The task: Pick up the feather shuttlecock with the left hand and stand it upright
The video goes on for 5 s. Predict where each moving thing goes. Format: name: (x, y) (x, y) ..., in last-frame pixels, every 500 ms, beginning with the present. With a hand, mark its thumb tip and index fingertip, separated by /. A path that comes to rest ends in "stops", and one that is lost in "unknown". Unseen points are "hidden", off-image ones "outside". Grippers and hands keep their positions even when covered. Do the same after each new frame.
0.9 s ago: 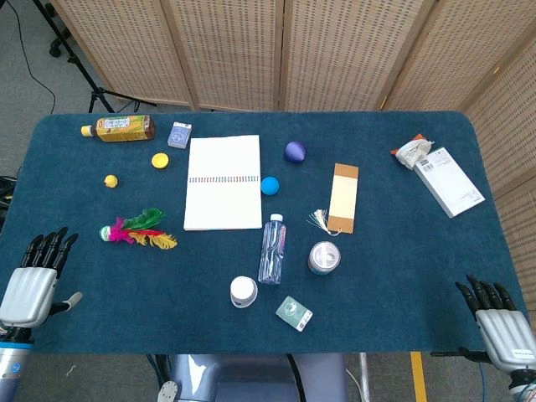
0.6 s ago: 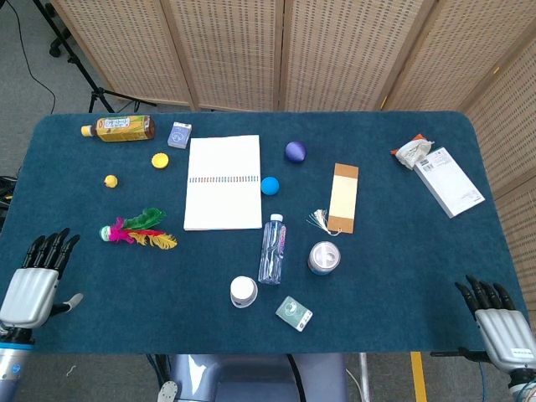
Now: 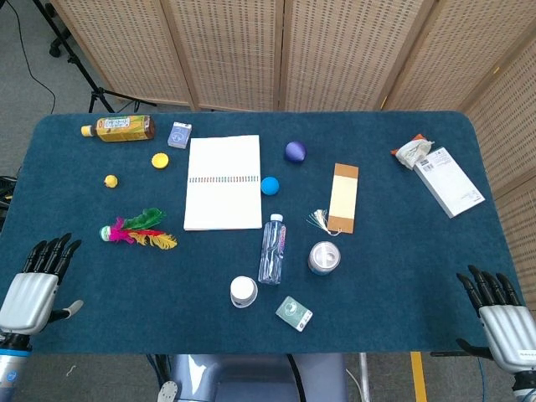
left robot hand: (82, 301)/(80, 240) (83, 301)/(81, 241) (85, 298)/(84, 238) (123, 260)/(127, 223) (153, 249)/(158, 224) (161, 246)/(166, 226) (157, 244)/(161, 227) (157, 239)/(161, 229) (155, 239)/(158, 230) (156, 235)/(157, 229) (158, 226)/(158, 222)

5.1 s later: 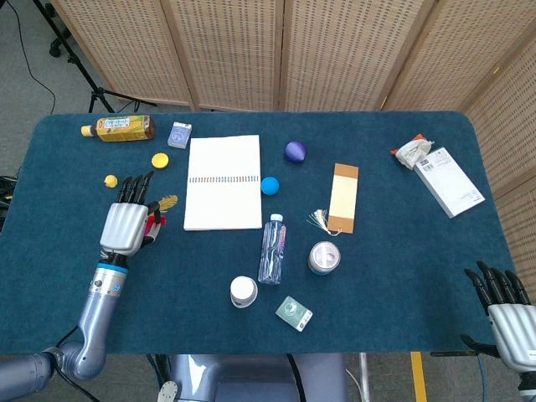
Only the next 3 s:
colorful feather shuttlecock: (142, 220) (140, 221) (143, 218) (141, 221) (138, 221) (129, 224) (131, 224)
left robot hand: (158, 224)/(158, 220) (153, 224)/(152, 219) (153, 220)/(152, 216) (151, 224)/(149, 220) (146, 223)/(145, 215) (134, 232)/(134, 218) (107, 280)/(110, 235)

